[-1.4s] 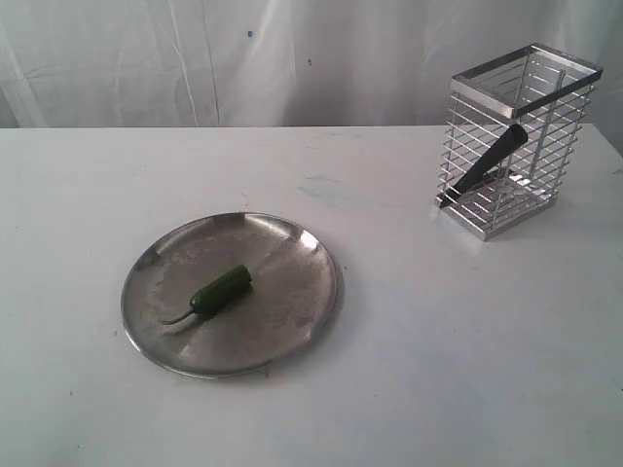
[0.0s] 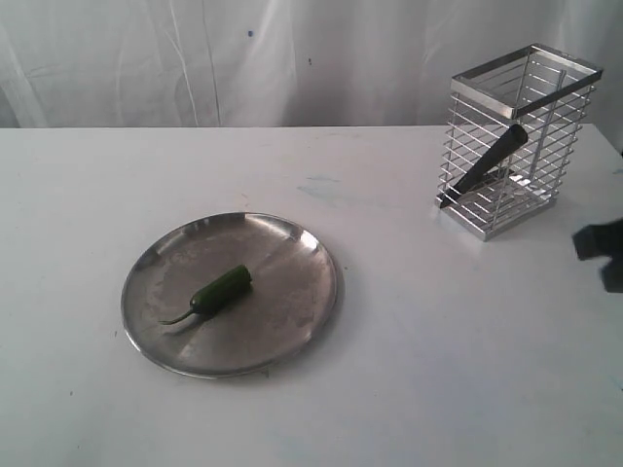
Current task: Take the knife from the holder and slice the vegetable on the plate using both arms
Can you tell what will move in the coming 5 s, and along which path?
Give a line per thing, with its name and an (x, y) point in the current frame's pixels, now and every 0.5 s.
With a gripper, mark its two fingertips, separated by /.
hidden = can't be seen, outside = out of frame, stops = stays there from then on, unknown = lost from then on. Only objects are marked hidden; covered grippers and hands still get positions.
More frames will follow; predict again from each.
black knife: (485, 165) (485, 165) (485, 165) (485, 165) (490, 159) (508, 126) (516, 80) (441, 101) (375, 121) (344, 139) (301, 126)
robot's right gripper: (619, 285)/(619, 285) (496, 139)/(496, 139) (492, 131)/(536, 116) (492, 149)/(538, 139) (497, 152)/(513, 149) (521, 105)/(540, 101) (554, 20)/(577, 19) (463, 64)/(478, 74) (418, 118)/(428, 129) (386, 137)/(395, 149) (390, 72)/(399, 87)

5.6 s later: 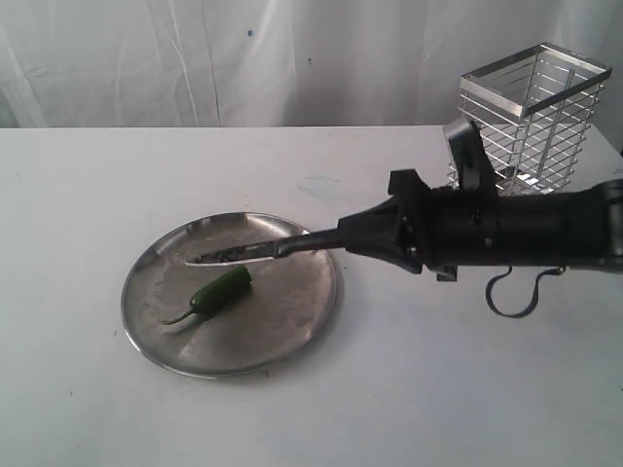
black knife: (283, 248) (277, 289) (273, 315) (279, 328) (282, 322) stops
robot's right gripper: (337, 230)/(345, 239) (334, 263)/(342, 271) (329, 305)/(335, 313) (338, 311)/(356, 324) (348, 299)/(373, 309) (361, 245)/(389, 248) (338, 289)/(361, 287) (333, 266)/(362, 261) (332, 272)/(365, 266) (325, 240)/(355, 234) (337, 280)/(366, 268)

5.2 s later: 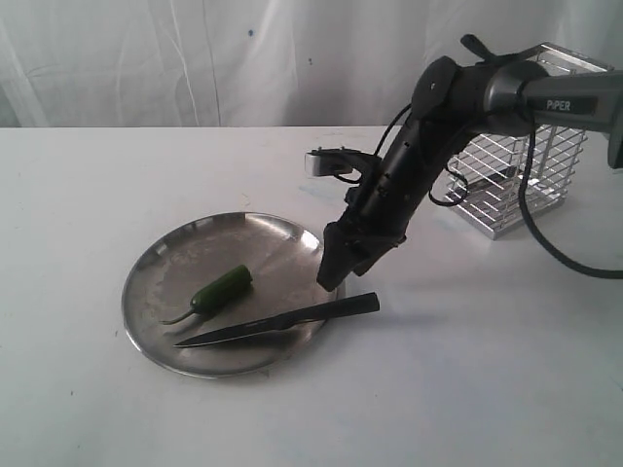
black knife: (284, 320) (285, 313) (285, 306) (293, 284) (302, 259) (408, 196) (403, 223) (412, 248) (419, 268) (421, 280) (424, 293)
green chili pepper: (219, 291) (218, 289) (216, 287) (224, 260) (235, 226) stops
robot's left gripper: outside outside outside outside outside outside outside outside (69, 234)/(72, 237) (229, 227)/(221, 252) (220, 176)/(225, 205)
robot's right gripper: (324, 288)/(353, 275) (347, 324)/(366, 302) (340, 325)/(353, 311) (343, 318)/(347, 309) (370, 323)/(382, 315) (424, 289)/(441, 284) (421, 308)/(438, 302) (431, 324)/(447, 319) (432, 353)/(449, 349) (434, 368)/(451, 365) (435, 377)/(453, 375)

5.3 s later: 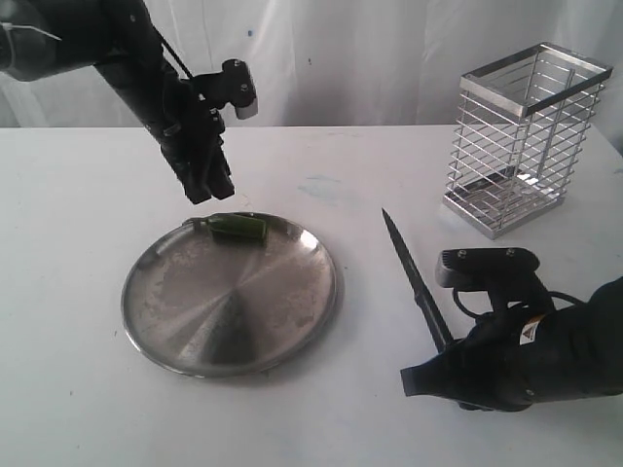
black knife: (425, 301) (426, 304) (426, 309) (426, 311) (426, 320) (426, 318) (425, 322) (425, 329) (425, 329) (425, 332) (397, 314)
green chili pepper: (235, 226) (234, 227) (233, 228) (224, 221) (208, 295) (208, 301) (208, 301) (208, 301) (208, 301) (208, 288) (207, 285)
round steel plate: (230, 294) (230, 294) (229, 295) (229, 296) (229, 295) (229, 294) (229, 294) (229, 294) (229, 294) (228, 280) (228, 277)
robot's left gripper: (230, 169)/(234, 193) (244, 208)/(226, 249) (246, 209)/(234, 241) (231, 183)/(229, 207) (208, 286)/(210, 306) (209, 277)/(217, 312) (196, 267)/(201, 276) (204, 423)/(203, 426) (219, 421)/(219, 425) (225, 368)/(225, 371) (242, 294)/(243, 298)
robot's right gripper: (436, 382)/(453, 379) (436, 386)/(453, 384) (436, 391)/(453, 389) (436, 393)/(454, 391) (438, 405)/(456, 402) (437, 401)/(455, 399) (438, 405)/(456, 403) (440, 414)/(457, 412) (440, 414)/(457, 411) (441, 418)/(458, 415) (435, 418)/(452, 413)

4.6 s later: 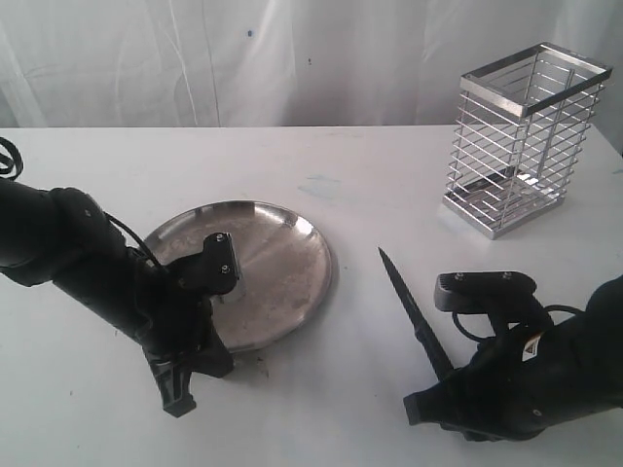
black knife: (425, 333) (389, 309) (377, 283) (367, 263) (367, 264) (367, 267) (333, 236) (293, 253) (285, 258) (287, 271) (290, 277)
green chili pepper: (207, 285) (207, 285) (208, 287) (211, 286) (222, 275) (228, 274) stops
robot's left gripper: (225, 366)/(225, 369) (228, 263)/(229, 266) (205, 256)/(212, 311) (207, 269)/(213, 295) (218, 255)/(231, 277) (218, 253)/(237, 284) (218, 200)/(221, 202) (242, 198)/(244, 199) (251, 211)/(253, 211) (254, 206)/(256, 206) (258, 227)/(260, 227)
robot's right gripper: (441, 418)/(458, 415) (417, 399)/(434, 393) (385, 333)/(402, 328) (390, 346)/(407, 340) (390, 346)/(407, 341) (391, 350)/(408, 345) (355, 297)/(370, 291) (330, 326)/(344, 319) (318, 326)/(333, 318) (322, 333)/(336, 325) (327, 343)/(341, 334)

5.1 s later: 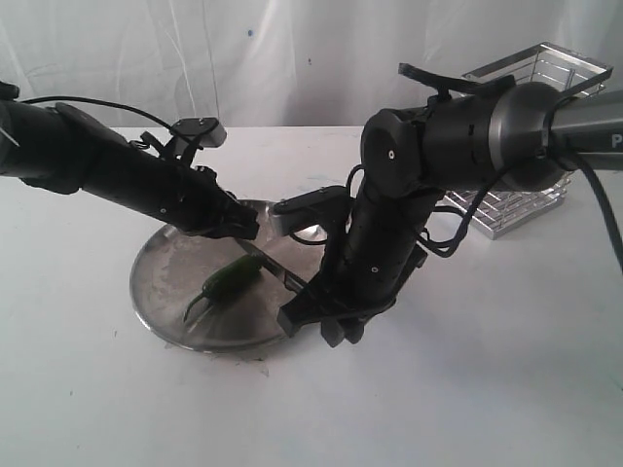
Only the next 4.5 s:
robot's left gripper: (259, 231)/(261, 231) (257, 239)/(260, 240) (257, 237)/(259, 238) (256, 236)/(258, 237) (245, 256)/(248, 257) (238, 222)/(241, 222) (262, 219)/(265, 220) (262, 242)/(264, 243) (253, 251)/(255, 252) (251, 239)/(254, 240)
robot's right gripper: (327, 342)/(342, 334) (323, 334)/(337, 326) (321, 328)/(336, 320) (322, 338)/(335, 330) (320, 334)/(334, 327) (319, 331)/(333, 324) (319, 331)/(333, 324) (320, 334)/(334, 326) (322, 347)/(336, 340) (327, 347)/(341, 339)

